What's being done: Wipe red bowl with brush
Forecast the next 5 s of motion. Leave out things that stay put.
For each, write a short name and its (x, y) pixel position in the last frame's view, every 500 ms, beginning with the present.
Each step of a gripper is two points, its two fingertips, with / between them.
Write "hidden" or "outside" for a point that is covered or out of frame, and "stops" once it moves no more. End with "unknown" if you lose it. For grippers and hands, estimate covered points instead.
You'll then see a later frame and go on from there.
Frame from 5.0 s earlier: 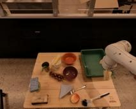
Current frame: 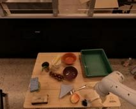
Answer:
white dish brush with black bristles: (95, 99) (95, 99) (95, 98) (95, 98) (95, 97) stops
robot's right gripper: (101, 100)/(88, 86) (102, 101)/(90, 88) (99, 100)/(90, 90) (99, 99)/(91, 90) (98, 95)/(95, 92) (96, 94)/(94, 91) (101, 98)/(91, 88) (103, 101)/(91, 87) (103, 101)/(92, 88) (101, 100)/(92, 89) (97, 96)/(95, 93)

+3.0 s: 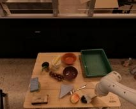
white dish brush with black bristles: (95, 96) (95, 96) (95, 96) (95, 96) (95, 96) (93, 95) (92, 94) (90, 92) (89, 91) (87, 90) (86, 88)
robot's right gripper: (101, 98)/(91, 88) (103, 101)/(91, 87) (103, 101)/(92, 88) (101, 100)/(92, 89) (97, 96)/(95, 93) (98, 95)/(97, 94) (100, 93)/(100, 92) (100, 91)/(100, 90) (100, 90)/(99, 88) (99, 88)/(97, 86) (95, 87)/(93, 84)

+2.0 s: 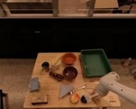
white dish brush with black bristles: (95, 96) (93, 95) (92, 94) (90, 92) (89, 91) (87, 90) (86, 88) (84, 87) (83, 86) (81, 84) (80, 83)
robot's right gripper: (97, 96)/(95, 93) (98, 95)/(97, 94) (100, 93)/(100, 92) (100, 91)/(100, 90) (100, 90)/(99, 88) (99, 88)/(97, 86) (95, 87)/(93, 84) (93, 86)/(91, 83) (90, 84)/(87, 81) (85, 82)/(83, 80) (83, 80)/(81, 78)

